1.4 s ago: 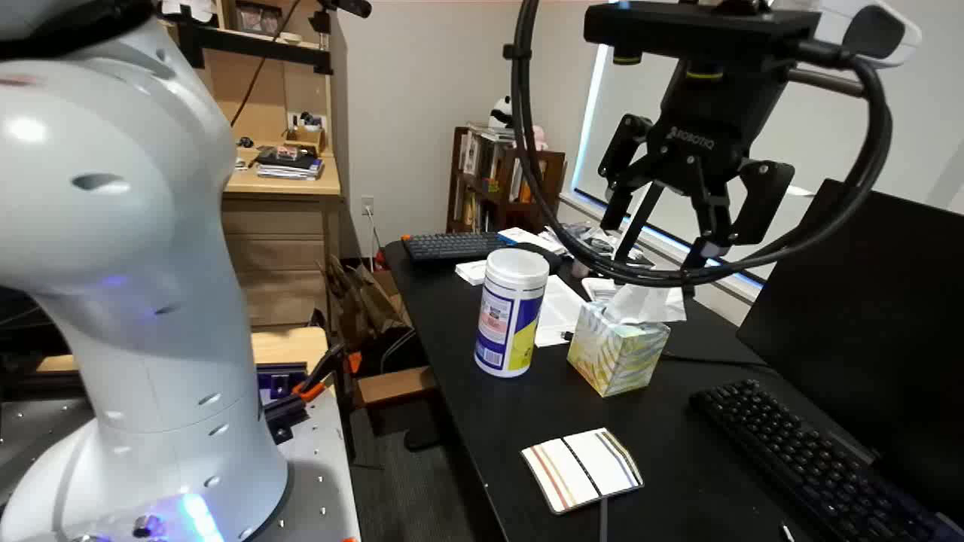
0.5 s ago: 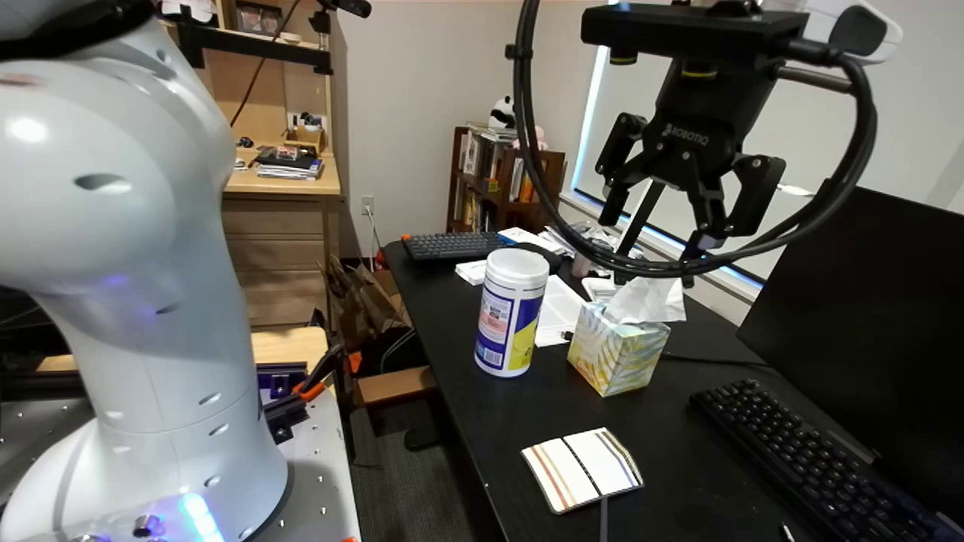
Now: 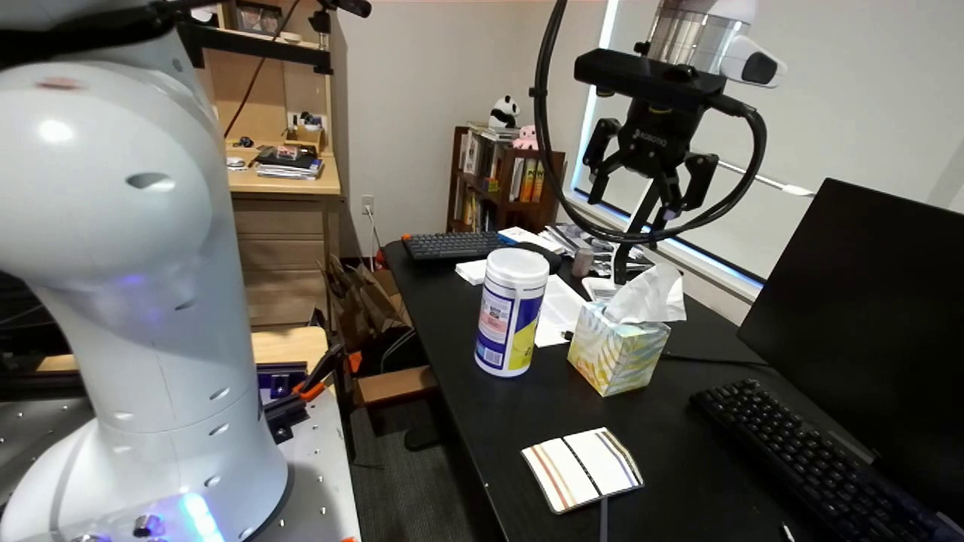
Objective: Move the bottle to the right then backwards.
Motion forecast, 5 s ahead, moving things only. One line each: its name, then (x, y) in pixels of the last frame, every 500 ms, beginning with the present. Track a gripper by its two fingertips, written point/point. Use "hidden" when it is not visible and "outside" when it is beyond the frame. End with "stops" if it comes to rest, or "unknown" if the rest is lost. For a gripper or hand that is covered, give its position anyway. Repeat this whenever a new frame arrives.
white disinfecting wipes bottle: (511, 312) (511, 312) (511, 312) (511, 312) (511, 312) (511, 312) (511, 312) (512, 313) (516, 316) (526, 326) (539, 349)
gripper: (651, 235)/(596, 206) (618, 237)/(570, 212) (604, 247)/(558, 222) (558, 266)/(520, 239) (517, 264)/(480, 241) (522, 261)/(480, 250) (507, 237)/(463, 234) (509, 243)/(464, 243) (540, 274)/(497, 276) (547, 293)/(501, 293) (560, 327)/(510, 321)

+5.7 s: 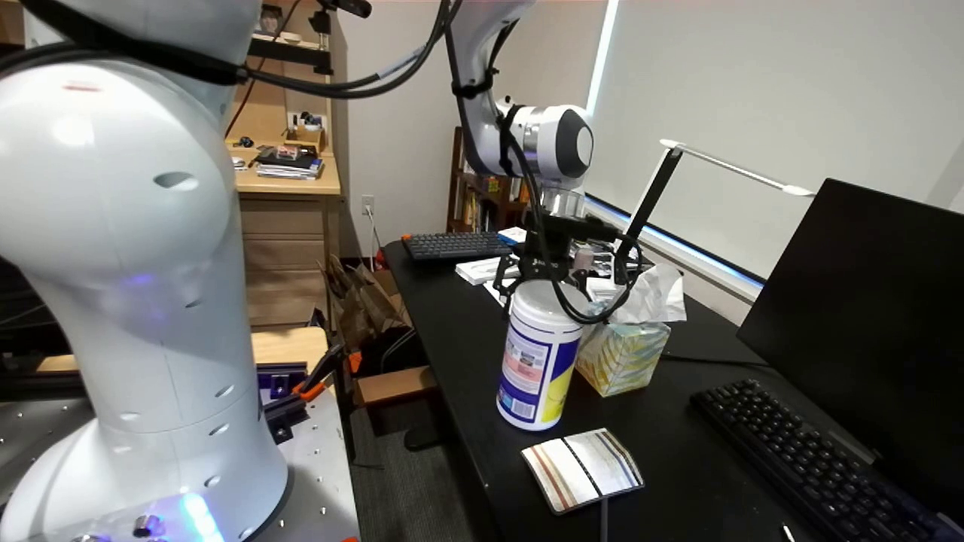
white disinfecting wipes bottle: (542, 355) (526, 343) (523, 342) (523, 342) (523, 342) (523, 342) (523, 342) (524, 340) (531, 337) (545, 335) (567, 333)
gripper: (560, 330)/(509, 321) (552, 271)/(503, 259) (591, 226)/(538, 214) (553, 253)/(510, 233) (509, 268)/(479, 245) (501, 277)/(476, 252) (502, 303)/(483, 274) (496, 319)/(479, 289) (511, 331)/(494, 299) (524, 331)/(507, 299) (553, 325)/(534, 293)

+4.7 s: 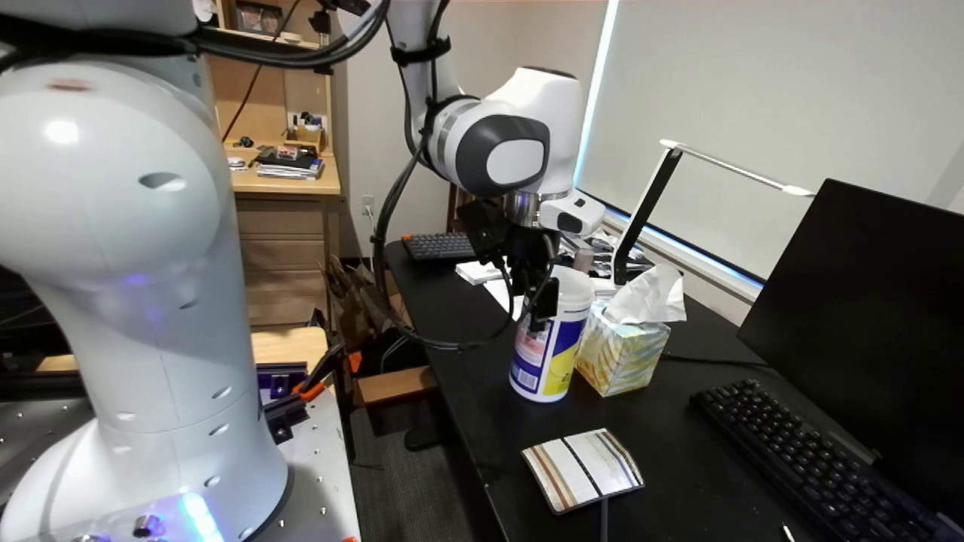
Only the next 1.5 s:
white disinfecting wipes bottle: (551, 334) (581, 333) (608, 331) (611, 321)
patterned tissue box: (621, 340) (636, 342) (661, 343) (671, 342)
gripper: (536, 328)/(518, 296) (573, 326)/(551, 296) (606, 325)/(578, 298) (612, 313)/(583, 289)

